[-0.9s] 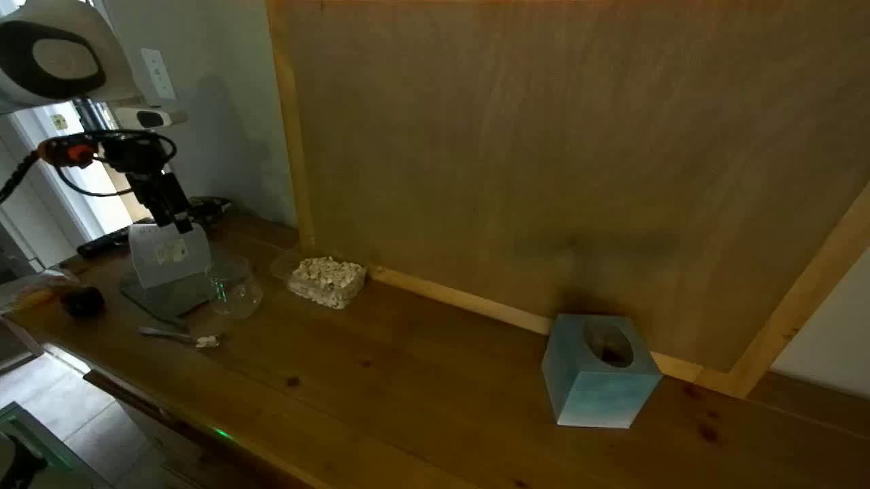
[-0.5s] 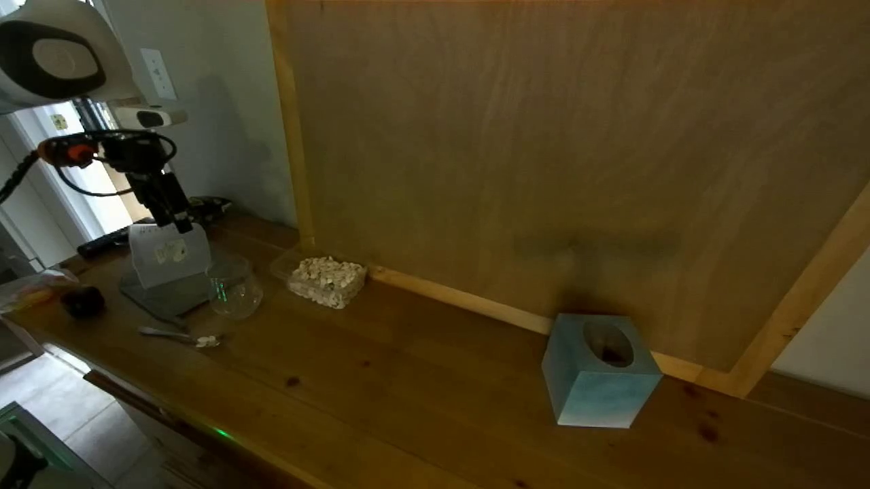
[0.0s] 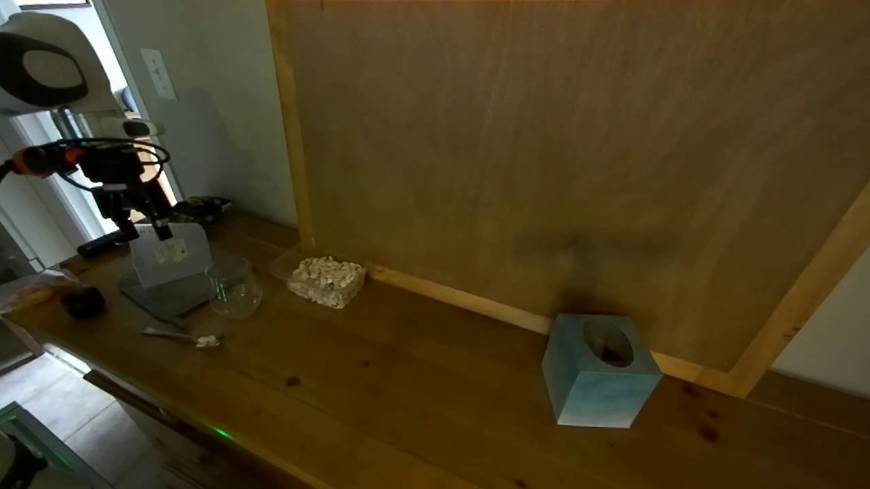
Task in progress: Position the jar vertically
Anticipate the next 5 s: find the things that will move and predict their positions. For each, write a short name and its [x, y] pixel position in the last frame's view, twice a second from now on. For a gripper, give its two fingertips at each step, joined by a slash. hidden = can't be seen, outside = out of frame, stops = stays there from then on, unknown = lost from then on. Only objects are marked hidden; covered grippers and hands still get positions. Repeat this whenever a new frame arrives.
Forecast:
translucent plastic measuring jar: [170, 254] [167, 254] [168, 254] [169, 254] [169, 254] [169, 254] [175, 251] [160, 239] [161, 216] [151, 212] [145, 224]
gripper: [167, 237]/[137, 238] [165, 227]/[128, 240] [169, 218]/[132, 232] [164, 217]/[126, 231] [162, 224]/[123, 239] [169, 222]/[131, 238] [170, 229]/[147, 239] [172, 218]/[169, 219] [170, 193]/[169, 194] [162, 201]/[161, 201] [157, 223]/[156, 223]

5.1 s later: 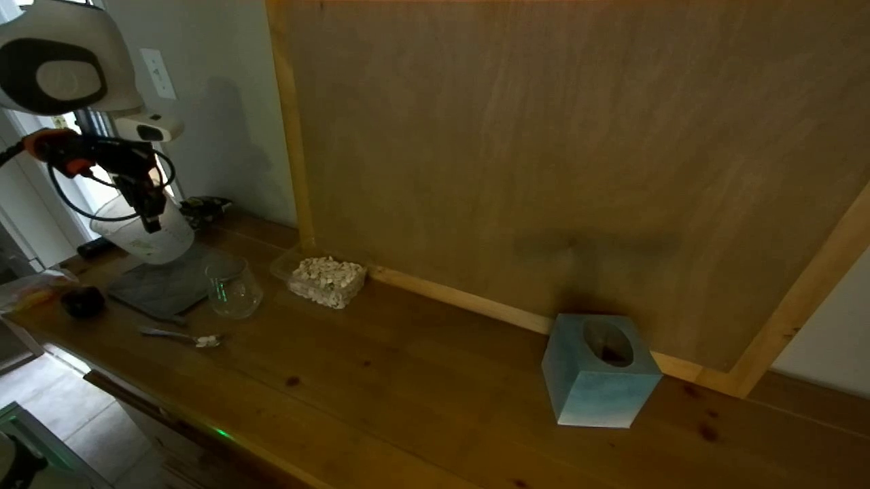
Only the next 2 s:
translucent plastic measuring jar: [144, 228] [143, 245] [148, 247] [162, 253] [162, 253]
gripper: [156, 230]/[155, 229] [151, 248]/[151, 247] [154, 251]/[153, 250] [165, 251]/[158, 238] [154, 238]/[148, 220]

